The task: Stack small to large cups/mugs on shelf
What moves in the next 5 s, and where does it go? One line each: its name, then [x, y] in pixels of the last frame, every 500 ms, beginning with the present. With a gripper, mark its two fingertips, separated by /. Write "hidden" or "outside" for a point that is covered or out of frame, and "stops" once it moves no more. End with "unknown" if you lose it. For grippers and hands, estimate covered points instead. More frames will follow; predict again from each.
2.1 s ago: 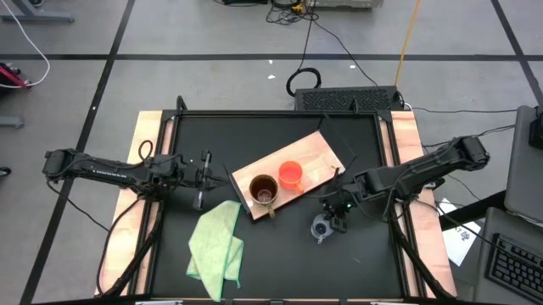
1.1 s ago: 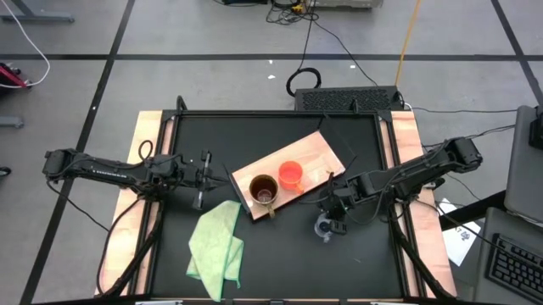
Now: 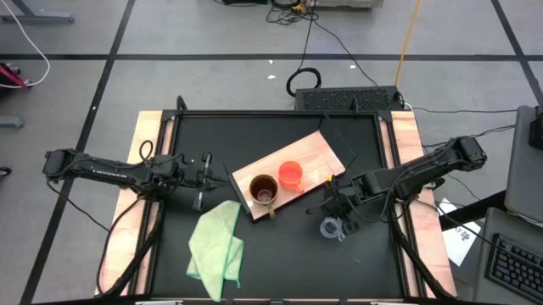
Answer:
small clear plastic cup: [331, 228] [330, 213] [329, 199] [328, 190] [328, 185] [324, 173] [321, 163] [318, 157] [315, 155] [313, 157] [314, 161]
right gripper: [330, 223]/[327, 218] [329, 209]/[326, 204] [328, 195]/[325, 191] [327, 186]/[325, 182] [327, 181]/[325, 177] [322, 168]/[319, 164] [318, 157]/[314, 153] [314, 151]/[311, 148] [311, 149]/[308, 146] [309, 151]/[306, 147] [310, 155]/[307, 151]

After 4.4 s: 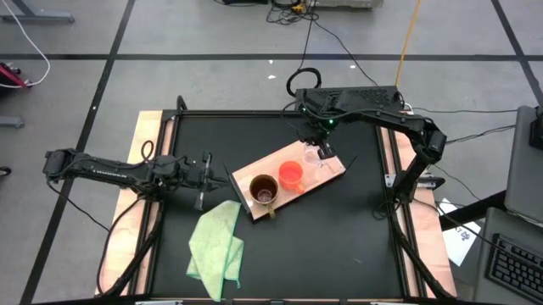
small clear plastic cup: [313, 156] [314, 160] [314, 164] stops
left gripper: [228, 182]/[229, 180] [228, 182]/[229, 180] [228, 182]/[229, 180] [228, 182]/[229, 180] [228, 182]/[229, 180] [228, 182]/[229, 180] [228, 182]/[229, 180] [228, 182]/[228, 179] [225, 179]/[225, 177] [221, 177]/[221, 175] [213, 182]/[213, 180]
right gripper: [309, 150]/[306, 147] [310, 154]/[307, 150] [311, 158]/[308, 154] [313, 161]/[309, 157] [314, 163]/[308, 157] [314, 162]/[308, 156] [314, 160]/[309, 154] [316, 159]/[311, 154] [323, 159]/[319, 155] [330, 162]/[327, 159] [336, 173]/[334, 170]

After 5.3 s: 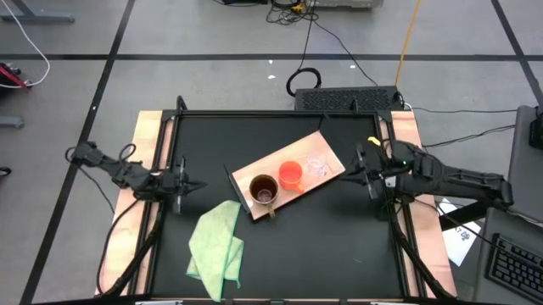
left gripper: [208, 185]/[208, 183] [204, 186]/[204, 184] [204, 189]/[204, 187] [207, 183]/[207, 181] [210, 177]/[210, 175] stops
right gripper: [339, 180]/[339, 177] [341, 185]/[341, 182] [339, 190]/[339, 188] stops

